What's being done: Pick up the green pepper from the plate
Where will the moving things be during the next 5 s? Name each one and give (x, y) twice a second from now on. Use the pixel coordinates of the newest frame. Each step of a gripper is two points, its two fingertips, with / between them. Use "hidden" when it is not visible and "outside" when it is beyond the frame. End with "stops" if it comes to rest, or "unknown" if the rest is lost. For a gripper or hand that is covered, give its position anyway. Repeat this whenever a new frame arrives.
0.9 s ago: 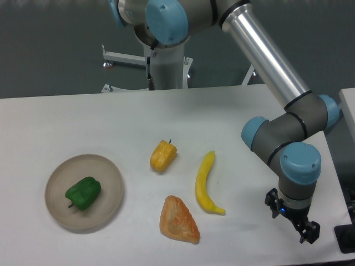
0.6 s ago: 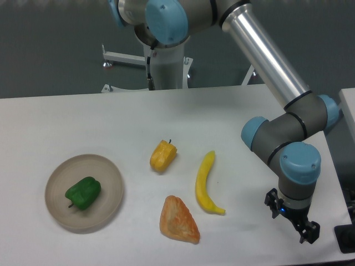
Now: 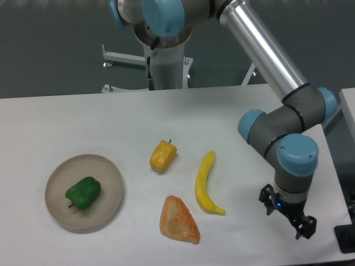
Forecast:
green pepper: (83, 193) (83, 193) (83, 193) (83, 193) (83, 193) (83, 193) (83, 193) (82, 193) (78, 193) (126, 191) (170, 186)
gripper: (300, 237)/(272, 214) (270, 217)/(241, 198) (222, 189)/(192, 176) (166, 189)/(136, 179) (118, 189)/(90, 176) (104, 188)/(78, 173) (99, 192)/(74, 177) (94, 194)/(74, 183) (87, 192)/(78, 186) (123, 193)/(114, 188) (189, 182)/(179, 176)

